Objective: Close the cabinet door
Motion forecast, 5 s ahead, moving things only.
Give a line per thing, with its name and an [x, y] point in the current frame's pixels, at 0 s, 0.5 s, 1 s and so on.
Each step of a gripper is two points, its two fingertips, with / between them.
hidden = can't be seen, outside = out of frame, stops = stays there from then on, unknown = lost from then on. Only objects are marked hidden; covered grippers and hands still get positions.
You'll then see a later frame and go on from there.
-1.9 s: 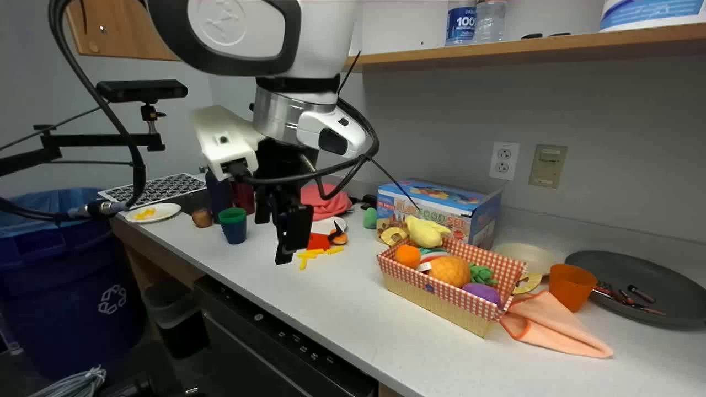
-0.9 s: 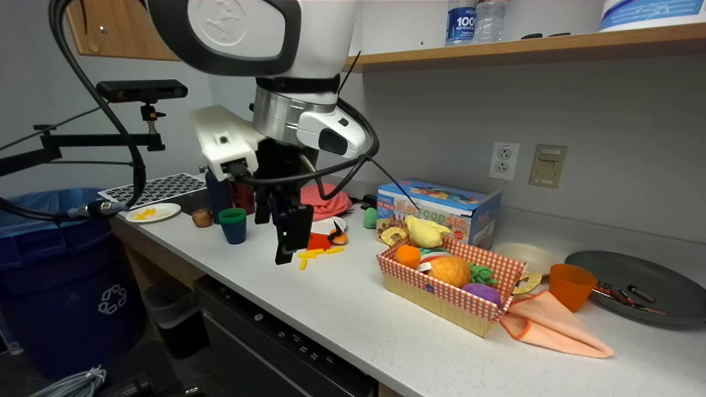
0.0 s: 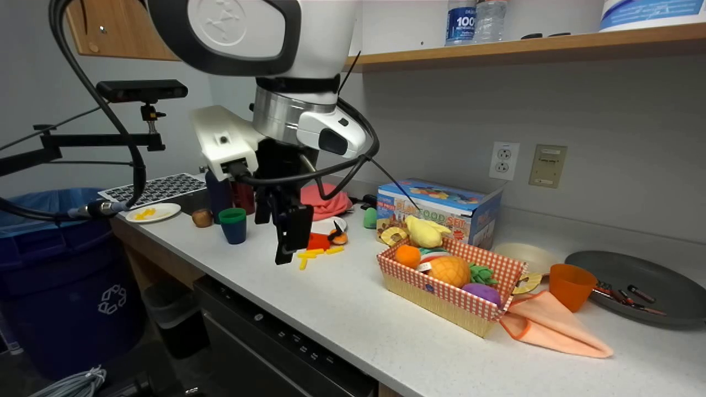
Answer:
gripper: [282, 262]/[262, 226] [282, 262]/[262, 226] [282, 262]/[262, 226] [289, 256]/[267, 222] [267, 219]/[240, 189] [199, 200]/[159, 177] [175, 189]/[128, 172] [172, 191]/[126, 173] [173, 190]/[119, 172] stops

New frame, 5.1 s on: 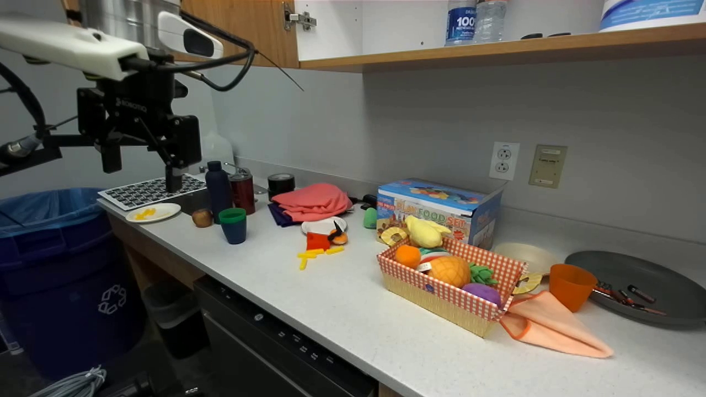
gripper: [173, 190]/[117, 173] [208, 180]/[147, 169] [212, 177]/[149, 168] [164, 153]/[92, 143] [75, 59]/outside [46, 22]/outside [49, 16]/outside outside [176, 93]/[127, 99] [232, 155]/[187, 158] [229, 169]/[182, 170]

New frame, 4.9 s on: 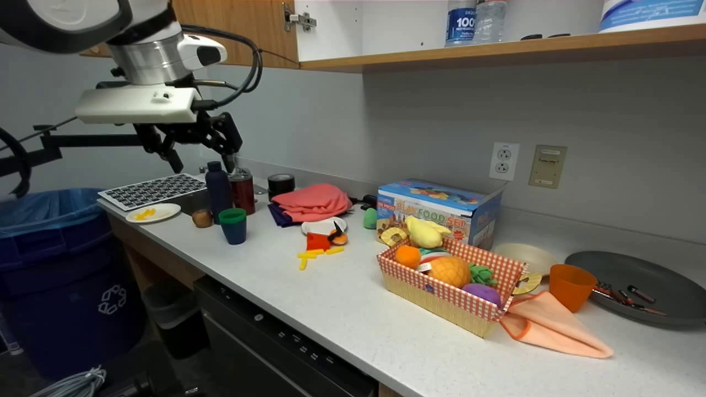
wooden cabinet door: [183, 31] [183, 31] [183, 31] [183, 31] [183, 31] [183, 31] [184, 31] [193, 31] [214, 30] [250, 29] [263, 29]
gripper: [229, 169]/[182, 170] [216, 145]/[167, 149] [175, 112]/[119, 120] [135, 59]/[76, 73] [110, 10]/[52, 29] outside/[59, 15] [135, 5]/[86, 22] outside/[105, 21] outside/[143, 10] outside/[210, 3] outside/[233, 7]

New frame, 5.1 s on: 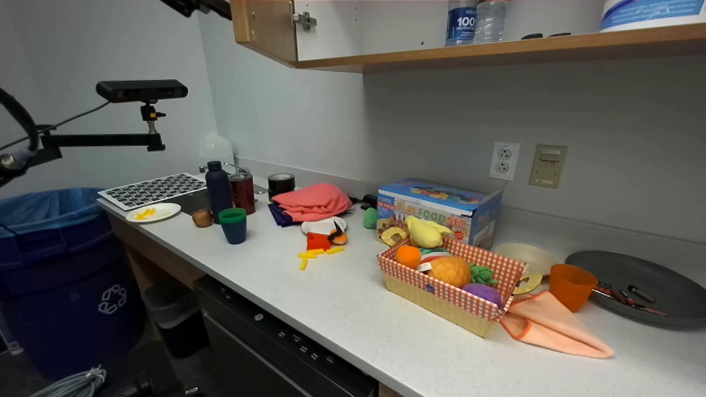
wooden cabinet door: [265, 29] [264, 29] [265, 29] [270, 29] [274, 29] [276, 29] stops
gripper: outside/[233, 9] outside/[233, 11] outside/[234, 10] outside/[241, 4] outside/[248, 1] outside/[251, 2] outside/[277, 51] outside/[287, 63] outside/[266, 66] outside outside

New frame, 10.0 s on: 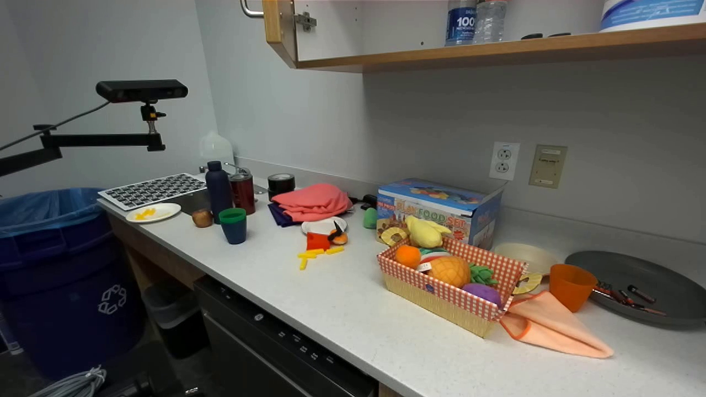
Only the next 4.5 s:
wooden cabinet door: [281, 29] [281, 29] [281, 29] [281, 29] [282, 29] [288, 29] [303, 29] [310, 29] stops

